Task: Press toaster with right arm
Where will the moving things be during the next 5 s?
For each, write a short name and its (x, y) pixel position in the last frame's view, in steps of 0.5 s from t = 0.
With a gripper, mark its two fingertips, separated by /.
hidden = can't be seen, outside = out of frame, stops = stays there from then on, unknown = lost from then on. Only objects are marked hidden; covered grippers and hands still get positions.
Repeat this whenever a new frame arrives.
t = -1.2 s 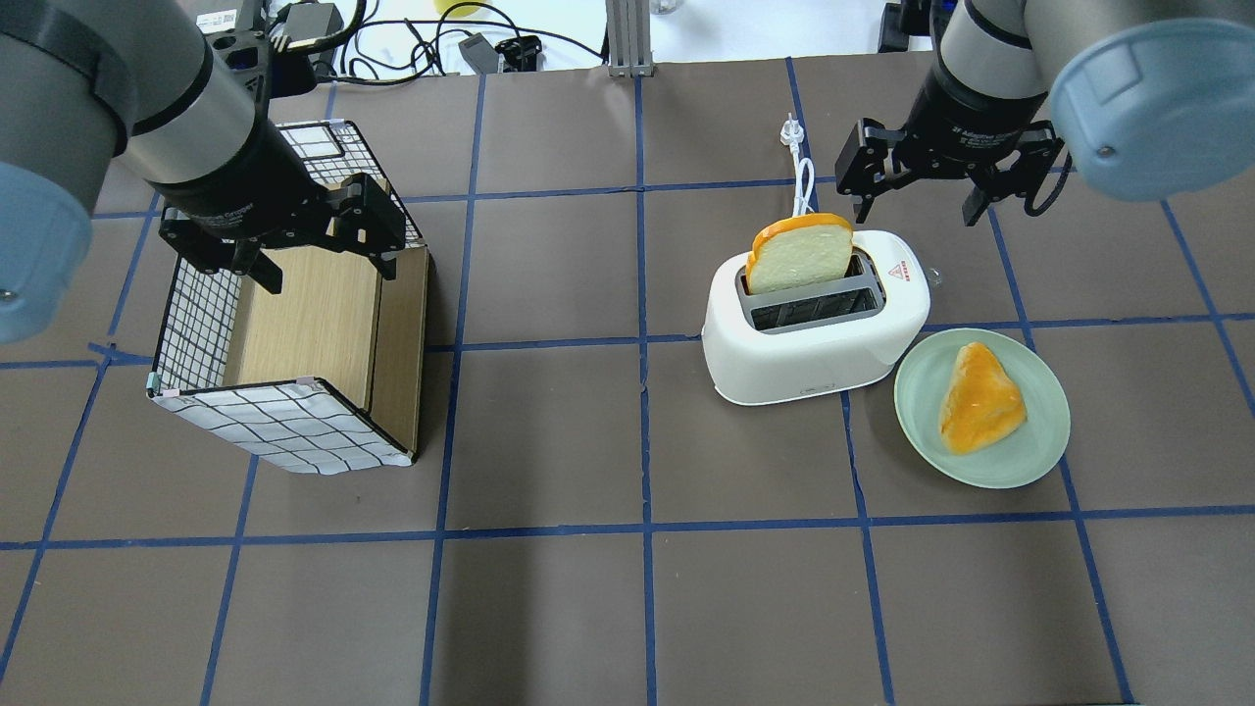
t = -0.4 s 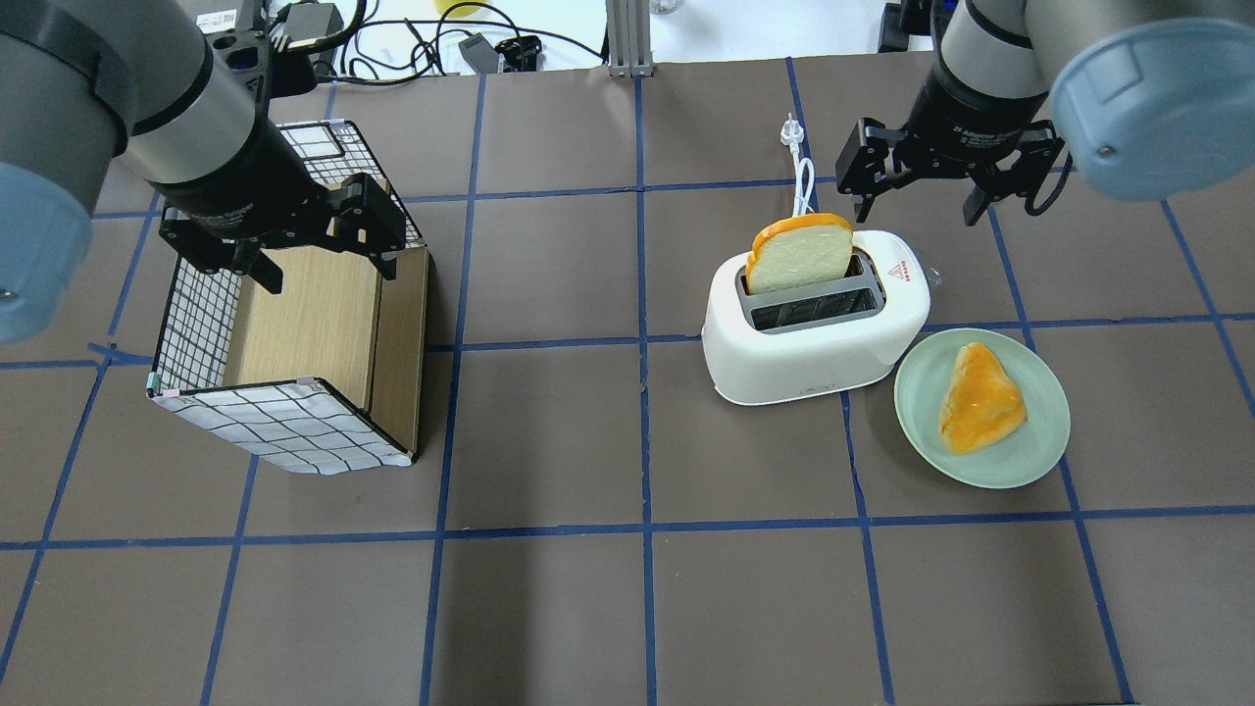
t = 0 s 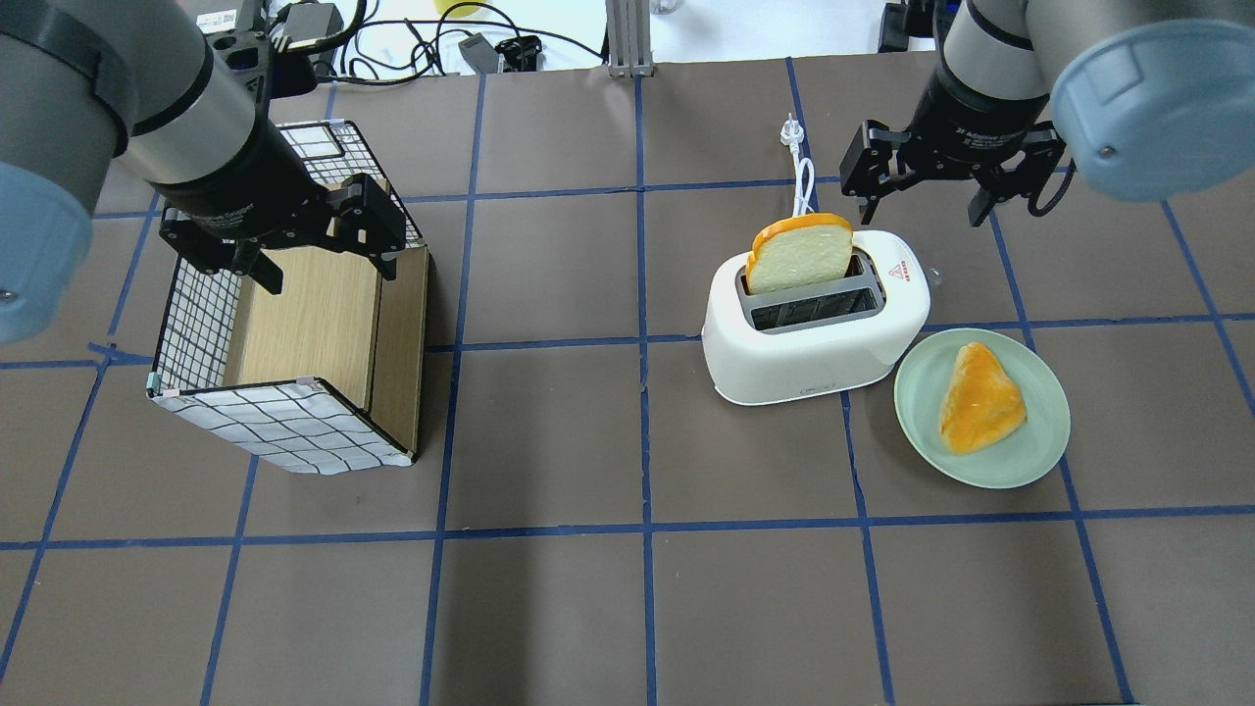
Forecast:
robot's right gripper: (869, 216)/(969, 218) (868, 216)/(968, 219) (865, 217)/(964, 220) (882, 202)/(971, 206) (953, 205)/(964, 207) (968, 236)/(968, 236) (949, 265)/(949, 265) (939, 282)/(939, 282) (935, 290)/(935, 290) stops

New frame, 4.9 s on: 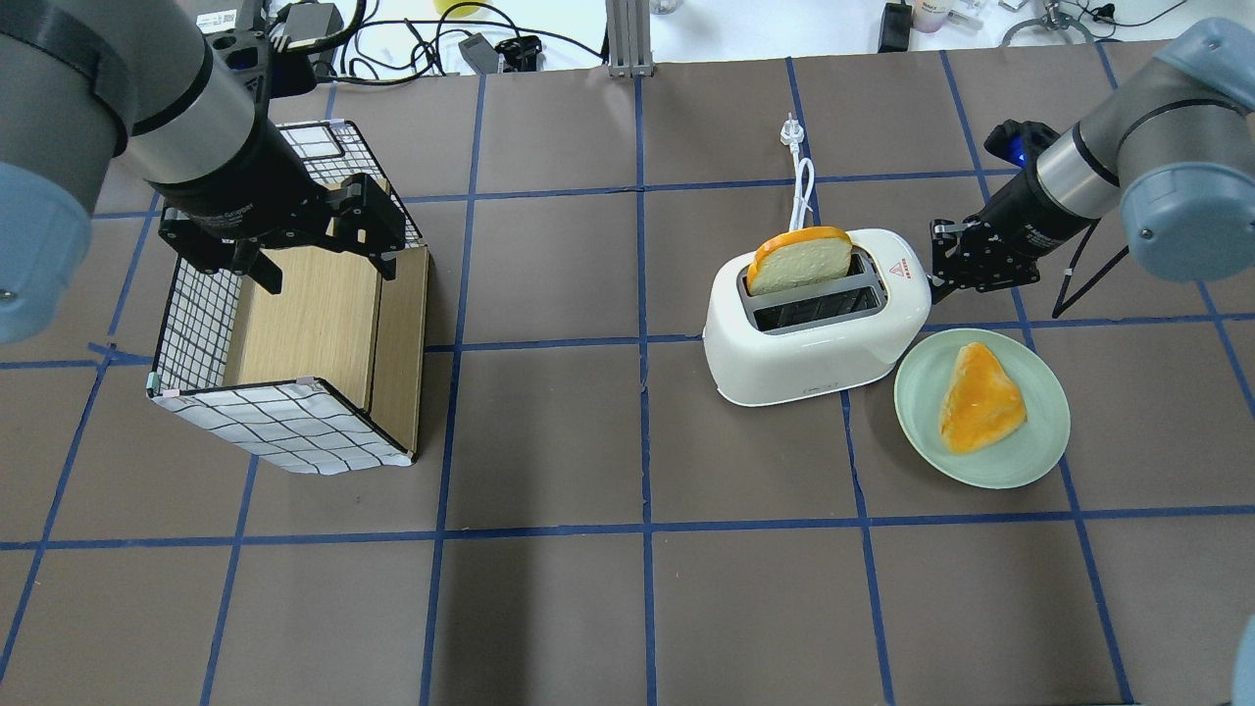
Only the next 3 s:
robot's right gripper: (929, 295)/(930, 295) (927, 296)/(928, 297) (925, 302)/(926, 302) (933, 293)/(934, 294) (941, 275)/(963, 282) (968, 256)/(1049, 275) (982, 223)/(1078, 232)

